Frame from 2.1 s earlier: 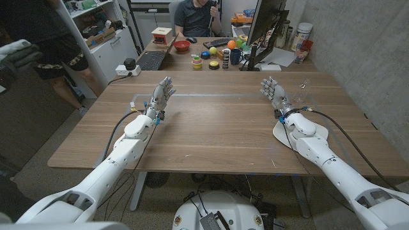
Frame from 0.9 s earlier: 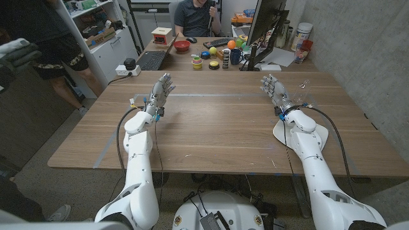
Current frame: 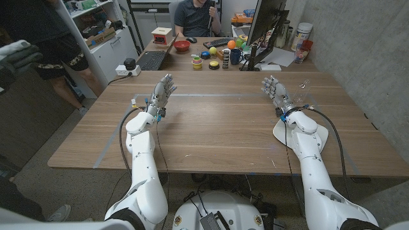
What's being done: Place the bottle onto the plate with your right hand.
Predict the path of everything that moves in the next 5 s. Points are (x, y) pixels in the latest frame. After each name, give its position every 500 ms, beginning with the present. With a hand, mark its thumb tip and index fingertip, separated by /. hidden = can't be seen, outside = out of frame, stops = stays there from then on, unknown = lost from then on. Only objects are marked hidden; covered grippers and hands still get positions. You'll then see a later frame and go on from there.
right robot hand: (272, 76)/(265, 79) (270, 75)/(266, 78) (269, 72)/(267, 75) (267, 68)/(271, 67) (265, 63)/(271, 59) (263, 61)/(273, 53) (263, 60)/(274, 50) (264, 60)/(276, 51) (267, 62)/(282, 54) (270, 64)/(288, 57) (280, 65)/(295, 61)
gloved human hand: (29, 43)/(39, 48) (26, 38)/(38, 44) (22, 30)/(36, 37) (16, 19)/(32, 26) (12, 11)/(27, 16) (10, 6)/(24, 10) (14, 7)/(26, 9) (20, 12)/(32, 14) (25, 15)/(37, 19) (33, 21)/(44, 25) (42, 28)/(52, 33)
seated person's left hand (as seen): outside outside outside (185, 10)/(182, 14) (163, 8)/(153, 10) (159, 12)/(151, 15) (175, 16)/(169, 19) (179, 15)/(179, 19) (184, 13)/(186, 17) (188, 11)/(192, 15) (193, 11)/(197, 15)

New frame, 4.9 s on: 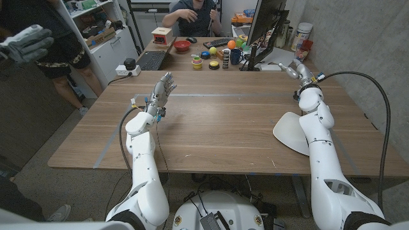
right robot hand: (279, 65)/(293, 60) (284, 67)/(300, 63) (289, 69)/(306, 65) (294, 72)/(315, 68) (297, 76)/(319, 74) (297, 80)/(319, 79) (295, 82)/(317, 82) (292, 85)/(314, 84) (291, 87)/(311, 84) (291, 87)/(307, 83) (291, 85)/(305, 80)
gloved human hand: (41, 27)/(51, 33) (44, 31)/(54, 36) (49, 37)/(57, 42) (56, 47)/(63, 53) (64, 56)/(71, 63) (70, 62)/(77, 70) (74, 65)/(81, 73) (77, 66)/(85, 75) (79, 67)/(86, 75) (79, 67)/(83, 75) (77, 64)/(79, 73)

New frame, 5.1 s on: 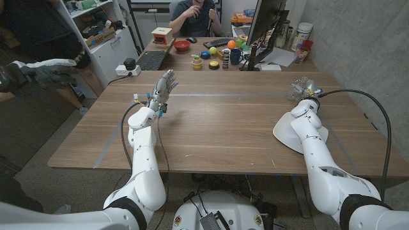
clear plastic bottle: (297, 89) (298, 85) (298, 80) (300, 80) (303, 81) (307, 85) (312, 90) (315, 95) (316, 100) (315, 104) (310, 108)
right robot hand: (291, 85)/(305, 80) (291, 81)/(305, 76) (291, 78)/(307, 72) (293, 78)/(309, 71) (296, 80)/(311, 71) (299, 84)/(315, 75) (303, 89)/(319, 80) (306, 93)/(323, 85) (307, 96)/(324, 89) (306, 100)/(323, 94) (301, 105)/(318, 98)
gloved human hand: (76, 63)/(78, 72) (68, 56)/(73, 65) (62, 52)/(68, 64) (54, 53)/(59, 63) (46, 56)/(51, 66) (37, 64)/(39, 73) (24, 71)/(21, 79) (17, 75)/(15, 84) outside outside outside
seated person's left hand (as seen): (198, 7)/(199, 11) (198, 6)/(199, 10) (201, 1)/(203, 4) (201, 12)/(203, 15) (201, 19)/(203, 22) outside outside outside outside outside outside
seated person's right hand (as seen): (213, 9)/(210, 11) (212, 9)/(209, 11) (211, 8)/(208, 10) (212, 4)/(209, 6) stops

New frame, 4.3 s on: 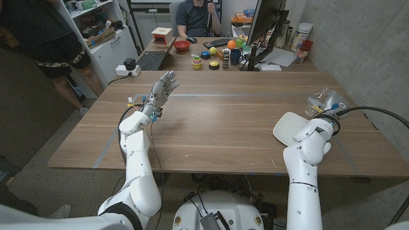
clear plastic bottle: (317, 102) (312, 106) (307, 110) (304, 114) (301, 118) (300, 122) (299, 124) stops
left robot hand: (168, 72)/(173, 72) (167, 72)/(172, 72) (165, 73)/(171, 73) (163, 73)/(169, 73) (163, 73)/(168, 73) (162, 73)/(168, 73) (161, 73)/(167, 73) stops
right robot hand: (308, 98)/(325, 92) (303, 103)/(320, 96) (299, 108)/(314, 100) (295, 112)/(311, 104) (291, 115)/(309, 109) (289, 118)/(307, 112) (289, 120)/(307, 114) (288, 122)/(307, 117) (287, 122)/(308, 117) (285, 121)/(309, 116) (284, 119)/(311, 115)
seated person's right hand (as seen): (211, 3)/(208, 5) (211, 3)/(207, 5) (210, 3)/(207, 6) (210, 3)/(207, 6) (208, 4)/(205, 7) (207, 5)/(203, 7) (205, 5)/(202, 8) stops

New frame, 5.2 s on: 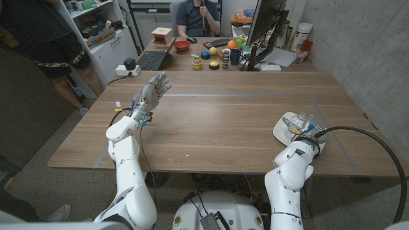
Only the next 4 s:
right robot hand: (283, 118)/(312, 115) (283, 114)/(312, 110) (284, 110)/(312, 105) (284, 106)/(312, 101) (283, 100)/(312, 95) (283, 95)/(312, 89) (283, 89)/(313, 82) (283, 82)/(315, 75) (283, 79)/(316, 71)
seated person's right hand (as seen): (203, 6)/(200, 8) (203, 6)/(200, 8) (203, 6)/(200, 8) (203, 6)/(200, 8) (203, 6)/(200, 8) (203, 6)/(200, 8) (209, 2)/(206, 4) (213, 0)/(210, 2) (213, 0)/(210, 2)

